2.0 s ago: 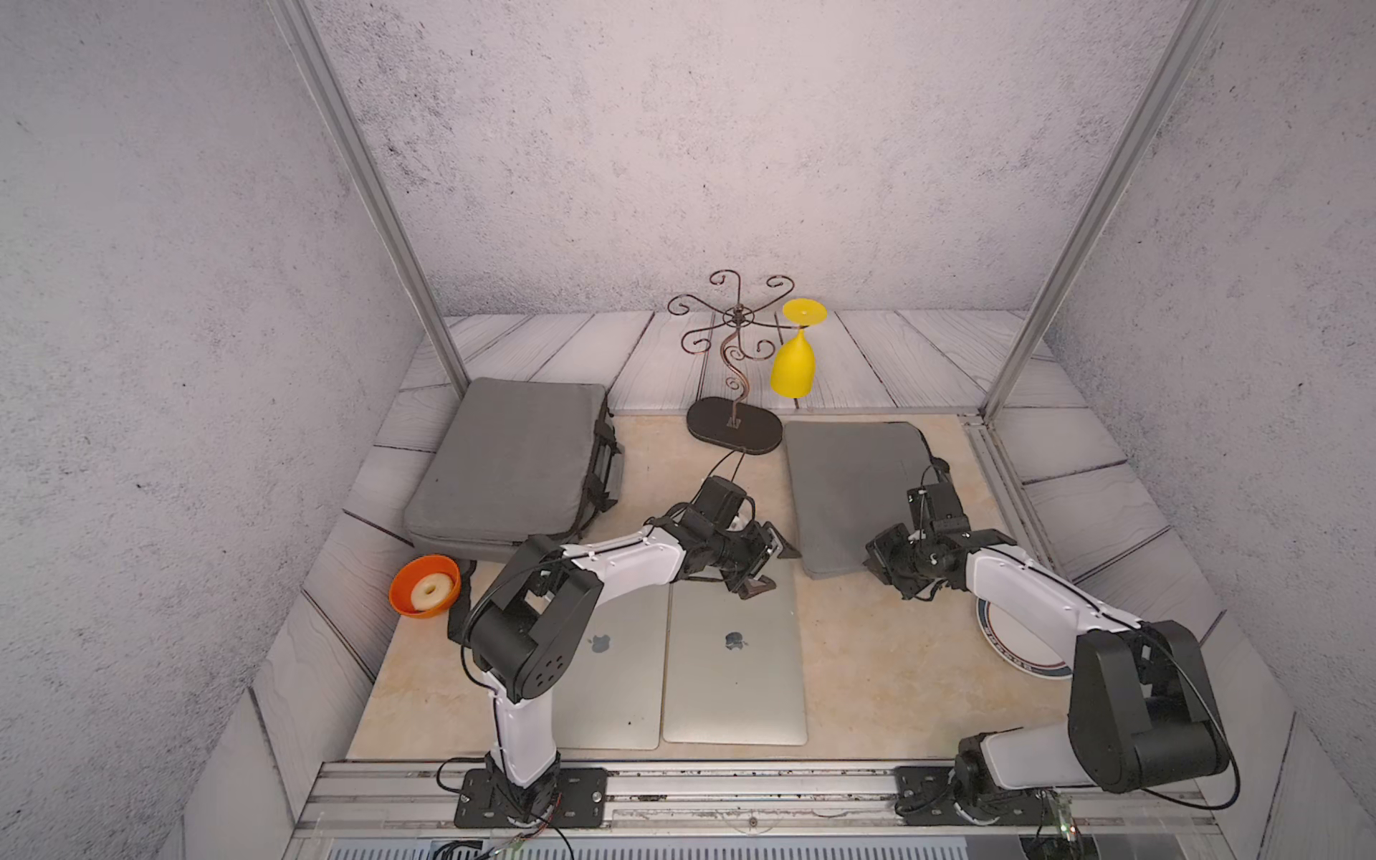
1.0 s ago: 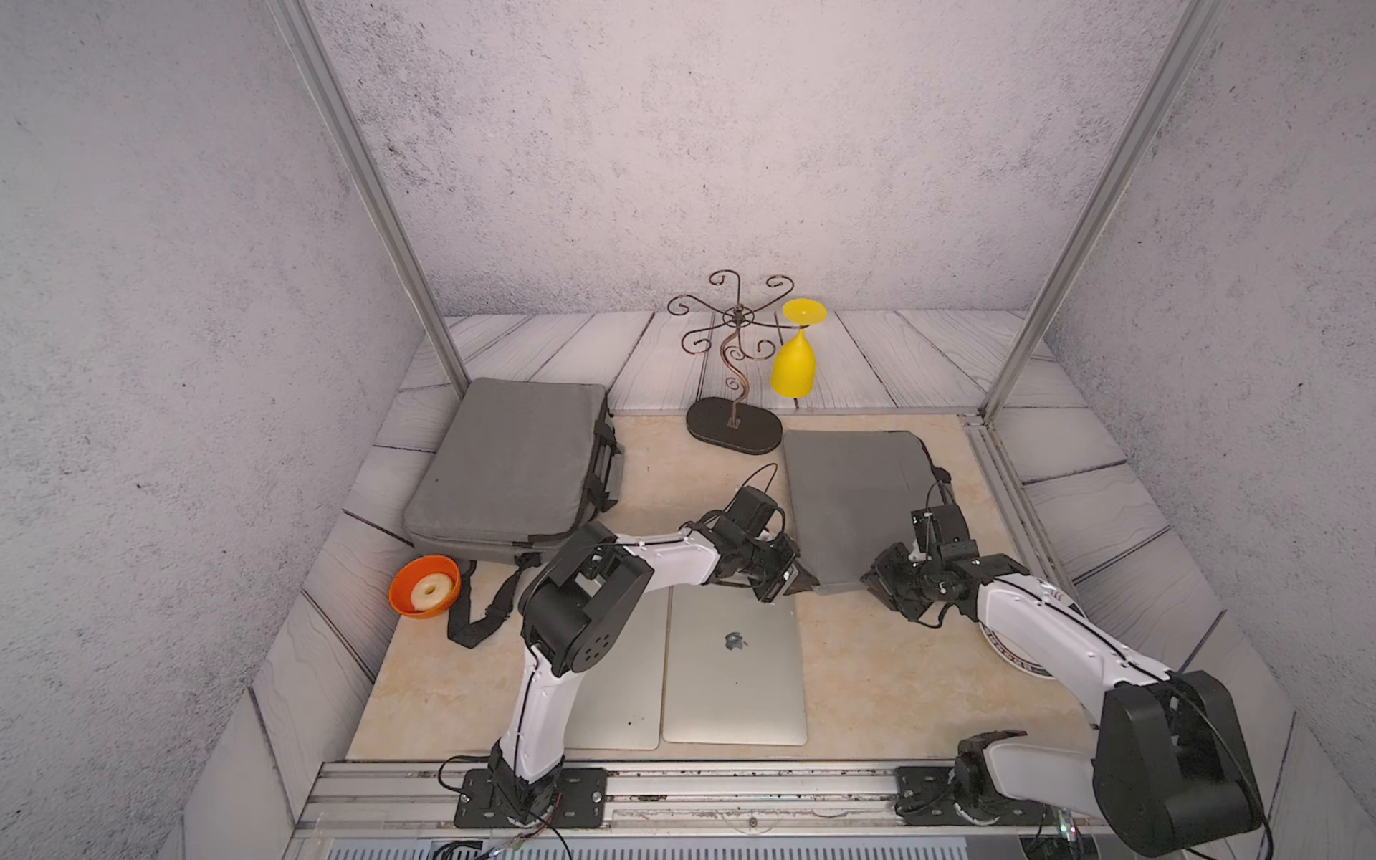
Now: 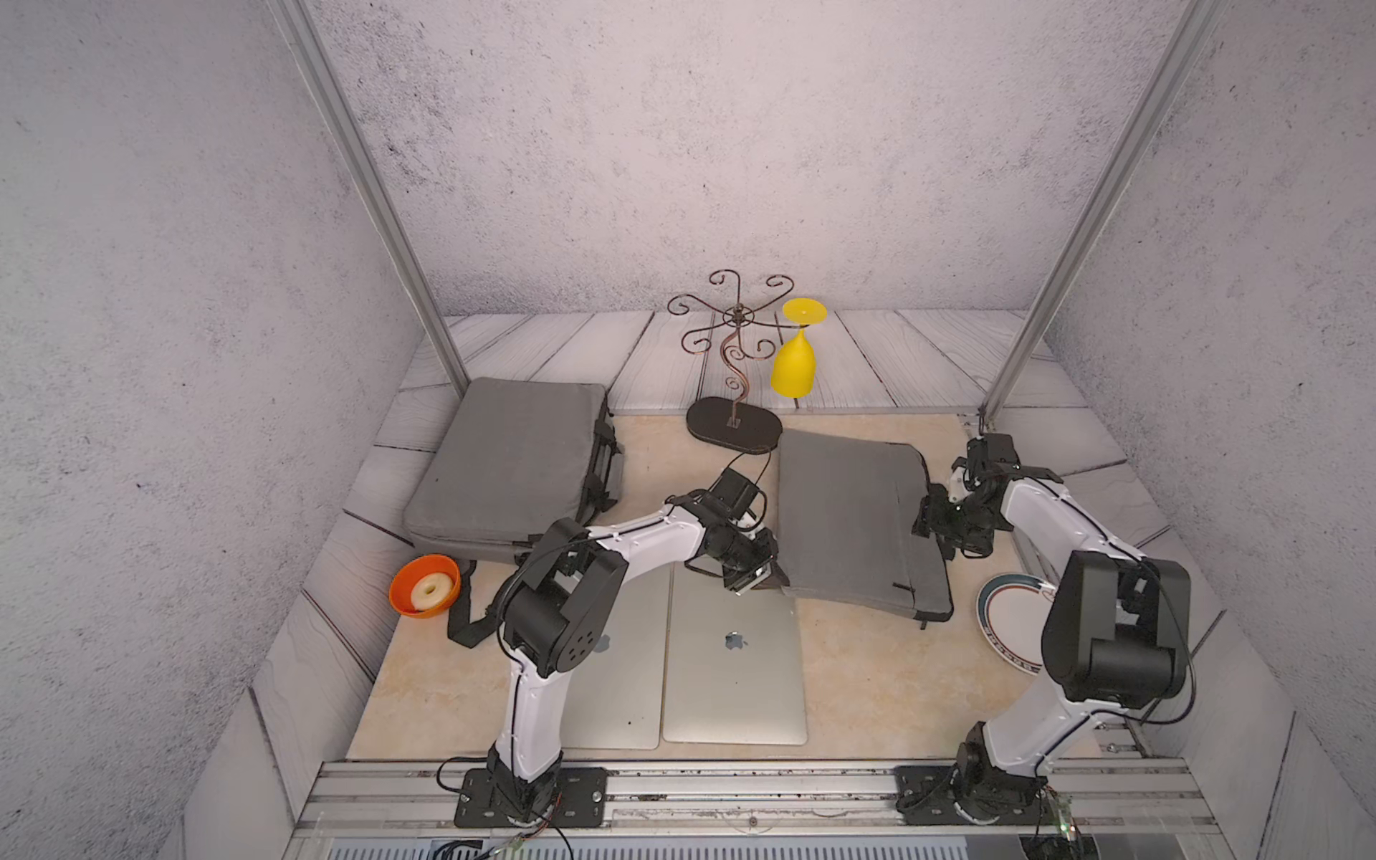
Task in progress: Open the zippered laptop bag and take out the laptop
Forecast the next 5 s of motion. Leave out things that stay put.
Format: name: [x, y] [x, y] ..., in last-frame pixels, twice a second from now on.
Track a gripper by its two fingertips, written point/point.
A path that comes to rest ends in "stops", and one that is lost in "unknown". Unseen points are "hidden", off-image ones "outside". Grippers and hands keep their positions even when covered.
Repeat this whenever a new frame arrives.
gray zippered laptop bag: [860, 522] [857, 522] [855, 523] [845, 529] [823, 535] [803, 524] [790, 511] [784, 506] stops
robot's left gripper: [787, 585]/[788, 584] [783, 584]/[785, 583] [784, 579]/[786, 578] [752, 548]/[754, 547] [719, 515]/[720, 514] [705, 484]/[717, 477] [680, 454]/[706, 449] [661, 452]/[687, 449] [659, 542]/[679, 546] [677, 569]/[695, 580] [683, 575]/[696, 584]
robot's right gripper: [913, 531]/[950, 542] [904, 538]/[929, 547] [918, 543]/[921, 544] [916, 554]/[917, 555] [862, 586]/[863, 588] [828, 577]/[829, 578] [808, 559]/[809, 560] [801, 550]/[802, 551] [790, 546]/[791, 547] stops

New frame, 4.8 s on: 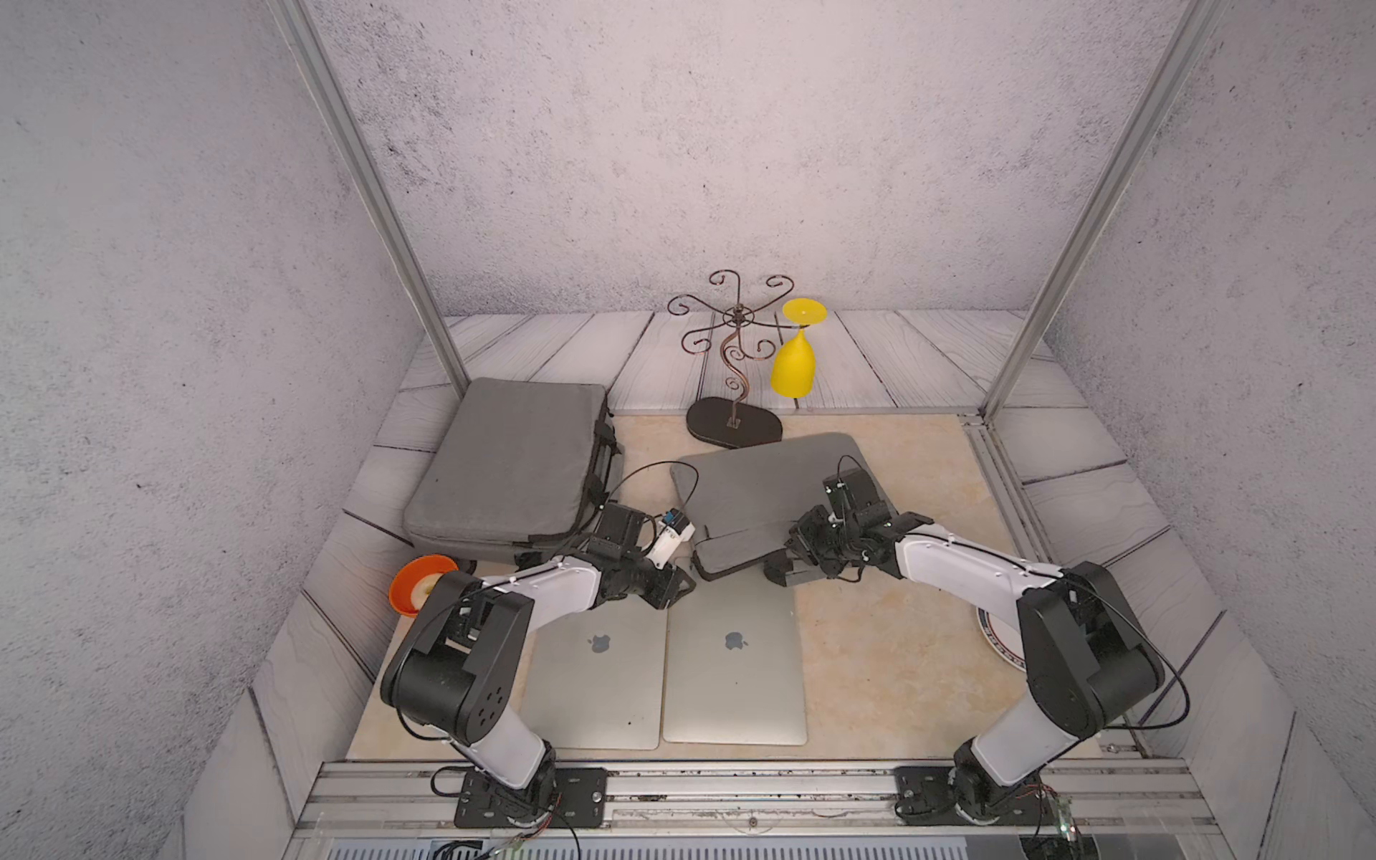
robot's left gripper: [680, 577]/[694, 586] [687, 568]/[698, 576] [691, 566]/[694, 568] [694, 567]/[695, 568] [700, 589]/[701, 590] [727, 596]/[727, 596] [732, 617]/[733, 617] [724, 603]/[741, 604] [691, 591]/[713, 575] [709, 587]/[722, 575] [722, 568]/[724, 566]
robot's right gripper: [786, 544]/[787, 545] [785, 541]/[785, 542] [784, 541]/[785, 542] [785, 540]/[786, 541] [783, 541]/[784, 542] [787, 537]/[788, 538] [789, 546]/[790, 547] [791, 548]/[792, 549] [793, 548]/[794, 549] [794, 549]/[794, 550] [791, 547]/[809, 562]

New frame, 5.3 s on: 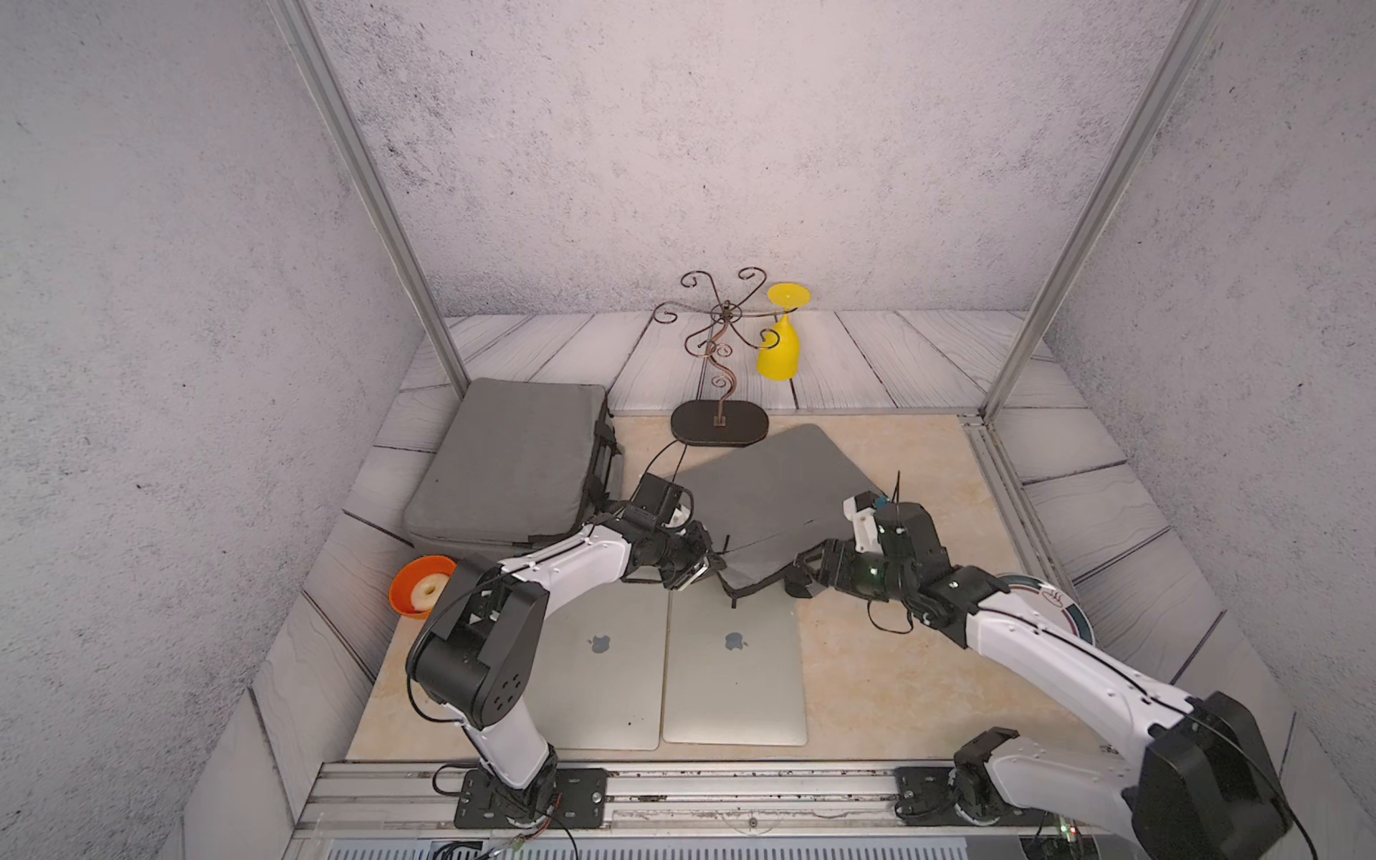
robot's right gripper: [797, 559]/[820, 567] [758, 613]/[776, 604] [730, 607]/[743, 599] [729, 604]/[734, 601] [742, 606]/[742, 605] [782, 599]/[783, 599] [802, 594]/[803, 593] [839, 580]/[839, 580] [874, 566]/[875, 566] [909, 545]/[909, 545] [905, 539]/[912, 541]

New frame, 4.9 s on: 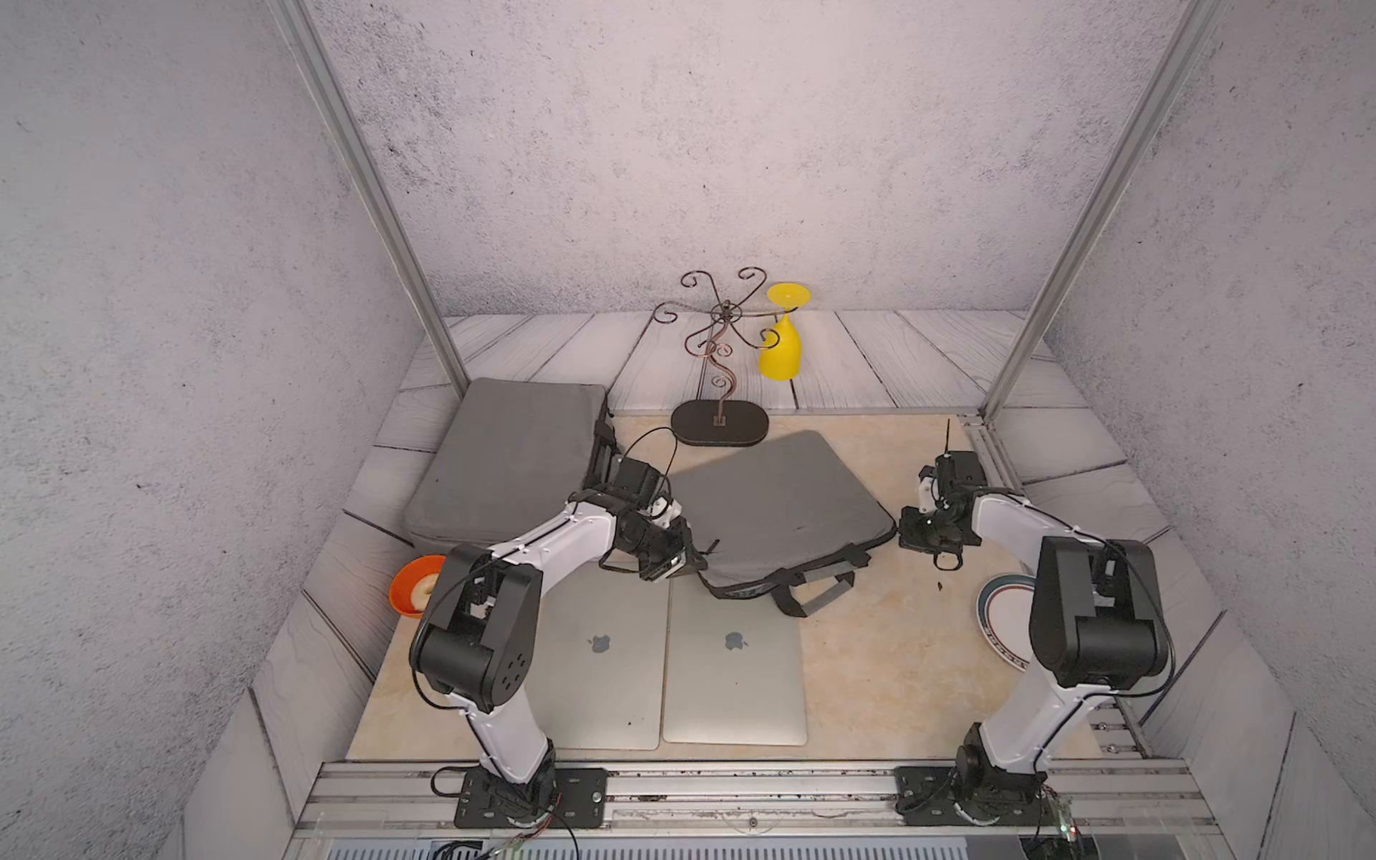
robot's left gripper: [703, 568]/[705, 566] [694, 563]/[706, 557] [690, 538]/[715, 542] [744, 549]/[761, 575] [754, 556]/[767, 585] [755, 559]/[767, 586] [758, 569]/[761, 574] [761, 557]/[762, 558] [769, 524]/[770, 525] [781, 503]/[782, 504] [792, 494]/[793, 494]
robot's right gripper: [906, 541]/[909, 541] [898, 527]/[927, 535] [884, 554]/[915, 573] [883, 565]/[915, 588] [883, 570]/[915, 593] [882, 570]/[913, 595] [881, 569]/[912, 593] [877, 566]/[906, 592] [864, 562]/[883, 588] [832, 542]/[841, 561] [813, 524]/[820, 544]

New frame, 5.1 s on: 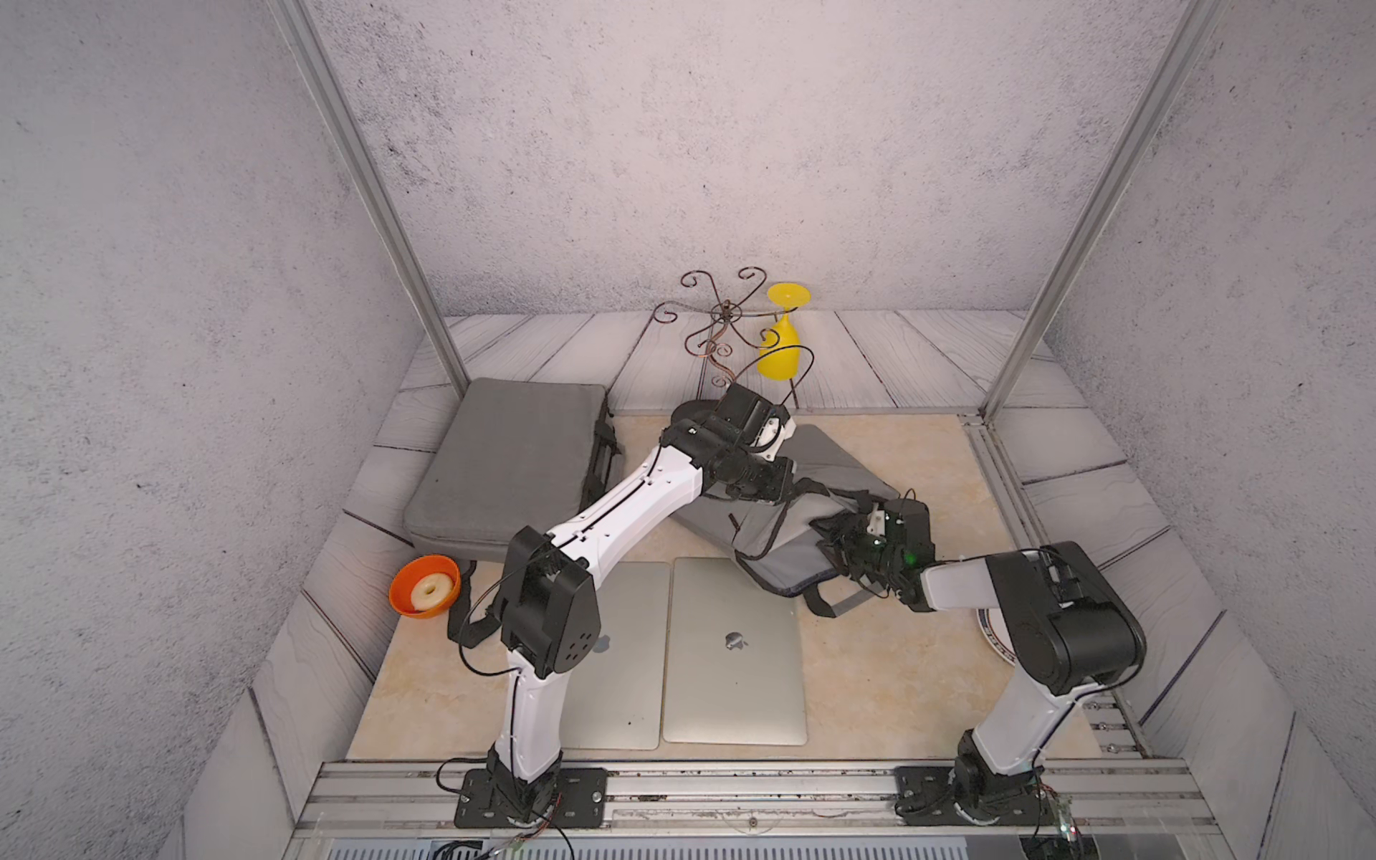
gray zippered laptop bag: [785, 503] [780, 505] [774, 505] [769, 507] [766, 507] [767, 507] [767, 507] [760, 506] [754, 504] [736, 504] [712, 505]
silver laptop: [783, 503] [778, 505] [774, 506] [770, 510] [773, 520] [787, 543] [800, 566] [807, 575] [814, 584] [819, 603] [821, 625]
robot's left gripper: [794, 494]/[795, 494] [800, 493]/[801, 493] [797, 505]/[798, 505] [789, 513]/[790, 513] [767, 522]/[768, 522] [736, 519]/[737, 519] [734, 517]/[735, 517] [765, 522]/[766, 523] [729, 510]/[730, 510] [685, 499]/[686, 499] [659, 501]/[660, 501]
robot's right gripper: [811, 524]/[816, 543] [792, 507]/[795, 521] [787, 502]/[787, 507] [790, 508]/[790, 512] [802, 525]/[803, 530] [827, 547]/[828, 552] [829, 568]/[831, 572] [816, 572]/[818, 576] [834, 588]/[835, 593] [853, 590]/[855, 594] [856, 622]/[859, 625]

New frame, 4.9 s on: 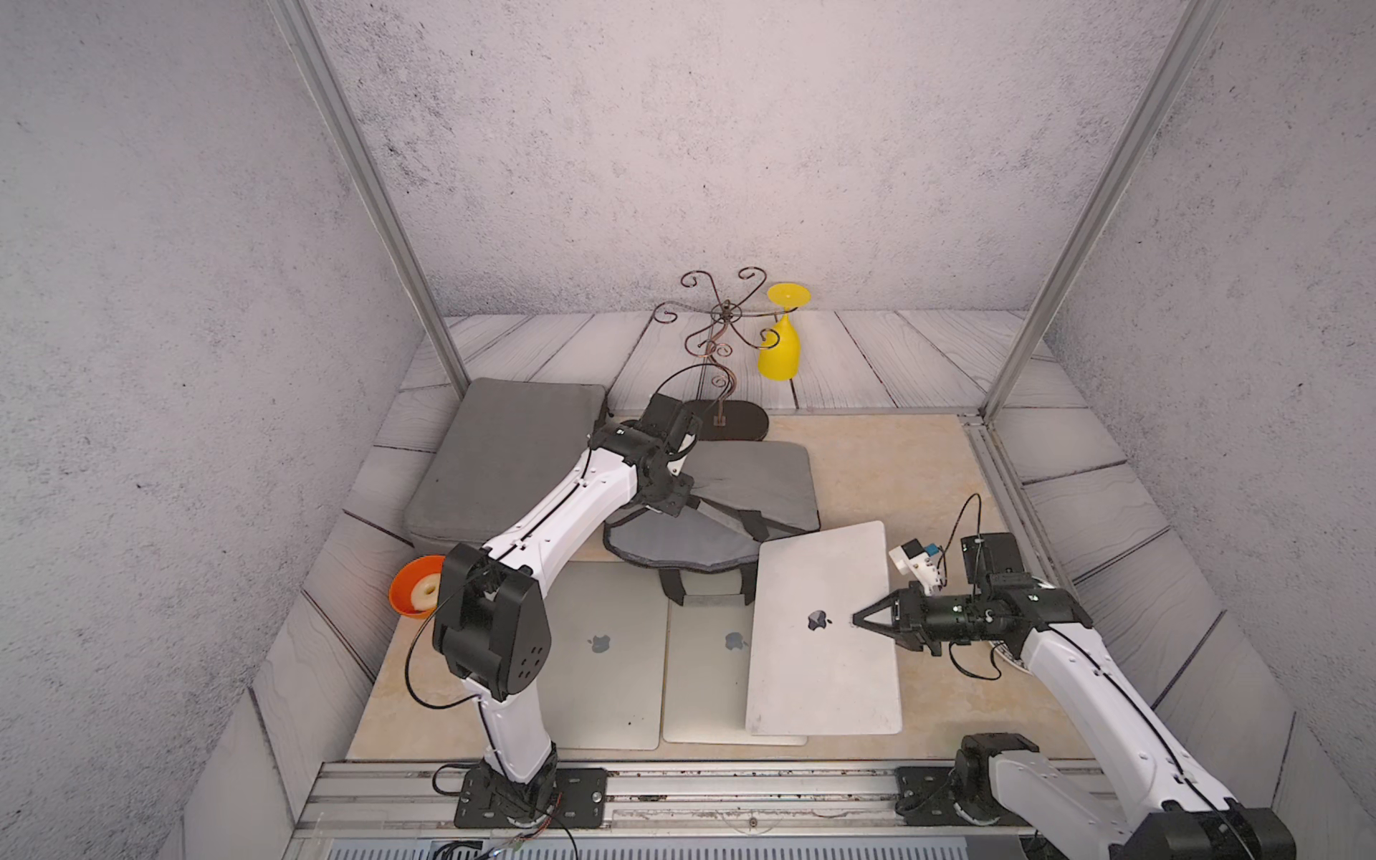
silver laptop: [821, 626] [819, 621] [817, 596] [810, 554] [798, 510] [789, 496] [789, 502] [789, 506] [780, 526] [789, 576] [820, 625]
robot's left gripper: [662, 497]/[663, 498] [653, 517]/[653, 518] [645, 521]/[647, 522] [648, 513]/[679, 518] [707, 525]/[727, 511] [734, 500]/[744, 487] [748, 490]/[753, 483] [754, 487]/[756, 482] [744, 504]/[746, 500] [755, 578]/[758, 575] [789, 621]/[794, 619]
robot's right gripper: [855, 619]/[858, 622] [856, 615]/[858, 619] [853, 589]/[855, 591] [845, 562]/[847, 565] [837, 503]/[836, 507] [827, 499]/[826, 503] [827, 503]/[826, 507] [828, 504]/[827, 507] [834, 519]/[841, 531] [874, 522]/[905, 532] [881, 536]/[915, 547]

